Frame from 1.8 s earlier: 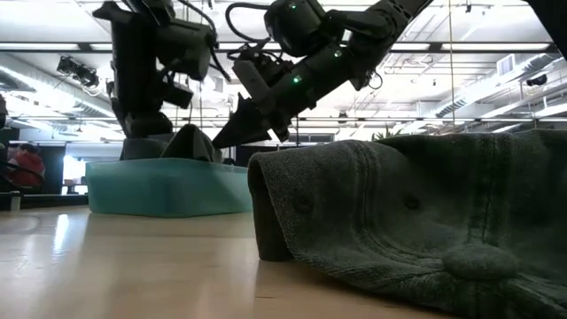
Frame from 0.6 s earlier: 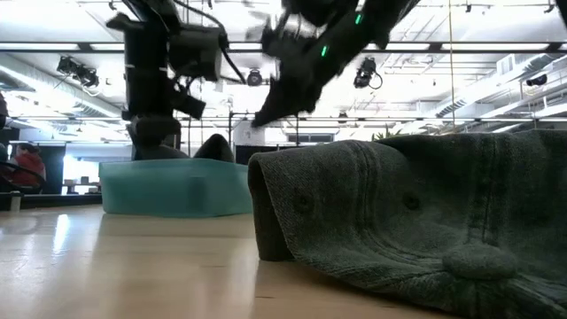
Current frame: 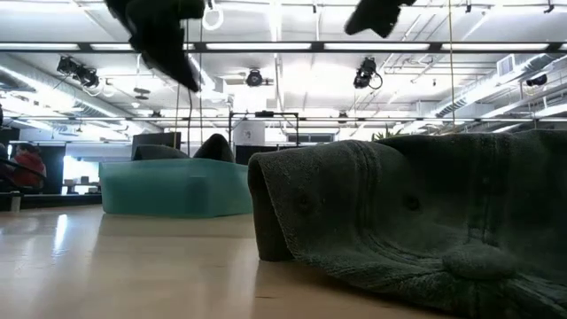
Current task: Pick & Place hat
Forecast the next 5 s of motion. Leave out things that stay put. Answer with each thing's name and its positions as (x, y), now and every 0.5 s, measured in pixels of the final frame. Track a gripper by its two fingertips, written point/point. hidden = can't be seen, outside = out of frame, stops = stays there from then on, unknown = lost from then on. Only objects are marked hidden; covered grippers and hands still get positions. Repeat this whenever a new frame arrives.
dark green baseball cap: (425, 218) (425, 218) (425, 218) (425, 218) (437, 228) (420, 190) (341, 125) (273, 124) (249, 127) (248, 129) (243, 133)
robot's left gripper: (198, 90)/(198, 90) (200, 86)/(200, 82) (199, 88)/(200, 82) (195, 85)/(195, 78) (195, 84)/(195, 78) (227, 54)/(227, 45) outside (274, 58)/(274, 47) (278, 78)/(276, 66) (264, 106)/(265, 105) (260, 110)/(260, 112)
robot's right gripper: (348, 32)/(348, 32) (434, 93)/(426, 108) (489, 117)/(467, 140) (515, 115)/(486, 141) (535, 165)/(509, 180) (480, 194)/(478, 195) (351, 76)/(351, 78) (299, 101)/(299, 101) (286, 103)/(286, 104) (278, 99)/(278, 100) (276, 97)/(277, 97)

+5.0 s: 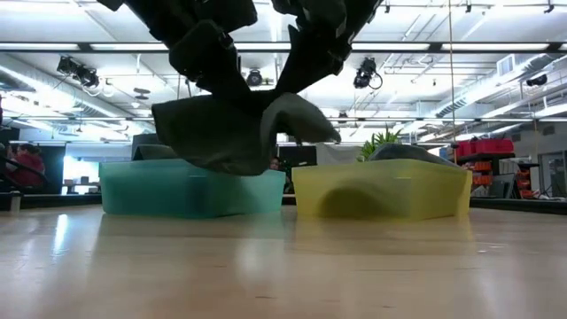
dark green baseball cap: (243, 133) (238, 107) (207, 78) (198, 128) (212, 132) (225, 136) (223, 138) (220, 141) (218, 135) (226, 146) (229, 150)
teal plastic bin: (191, 188) (191, 188) (191, 188) (191, 188) (200, 188) (208, 188) stops
dark cap: (185, 174) (186, 174) (187, 175) (187, 175) (196, 176) (205, 177) (207, 178) stops
robot's left gripper: (260, 110)/(260, 112) (260, 91)/(260, 91) (217, 75)/(217, 76) (217, 126)/(217, 126) (229, 134)/(229, 135) (246, 137)/(247, 137) (241, 171)/(241, 172) (235, 160)/(235, 160) (233, 116)/(233, 116) (245, 148)/(250, 147) (194, 120)/(198, 121)
robot's right gripper: (276, 97)/(277, 97) (277, 82)/(279, 84) (341, 12)/(342, 13) (308, 78)/(308, 78) (254, 140)/(254, 140) (246, 140)/(246, 140) (252, 158)/(252, 158) (251, 133)/(251, 133) (273, 115)/(273, 115) (279, 125)/(279, 125) (287, 134)/(287, 134)

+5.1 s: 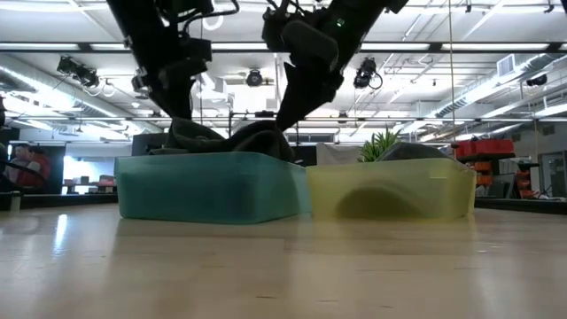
dark green baseball cap: (229, 150) (215, 167) (206, 176) (197, 172) (190, 163) stops
teal plastic bin: (213, 188) (211, 188) (207, 188) (198, 189) (190, 189) stops
dark cap: (209, 180) (208, 186) (203, 188) (195, 188) (187, 188) stops
robot's left gripper: (188, 126)/(191, 126) (194, 163)/(194, 163) (182, 189)/(182, 189) (165, 176)/(165, 176) (168, 96)/(168, 96) (149, 45)/(149, 44) (156, 41)/(156, 41) (163, 46)/(163, 46) (164, 77)/(164, 77) (157, 118)/(157, 118) (157, 115)/(157, 115)
robot's right gripper: (279, 130)/(279, 130) (256, 170)/(256, 170) (250, 173)/(251, 173) (263, 161)/(263, 161) (328, 61)/(328, 61) (402, 26)/(402, 26) (444, 51)/(444, 51) (445, 64)/(445, 64) (437, 81)/(437, 81) stops

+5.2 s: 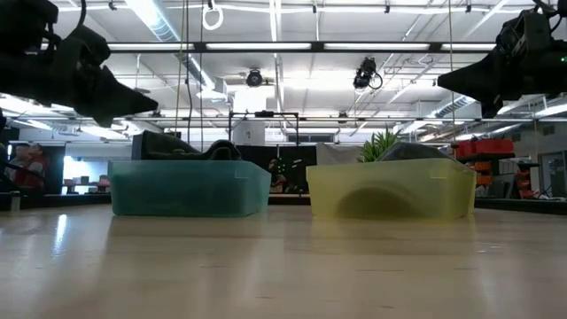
robot's left gripper: (157, 107)/(157, 107) (154, 81)/(153, 81) (150, 67)/(150, 66) stops

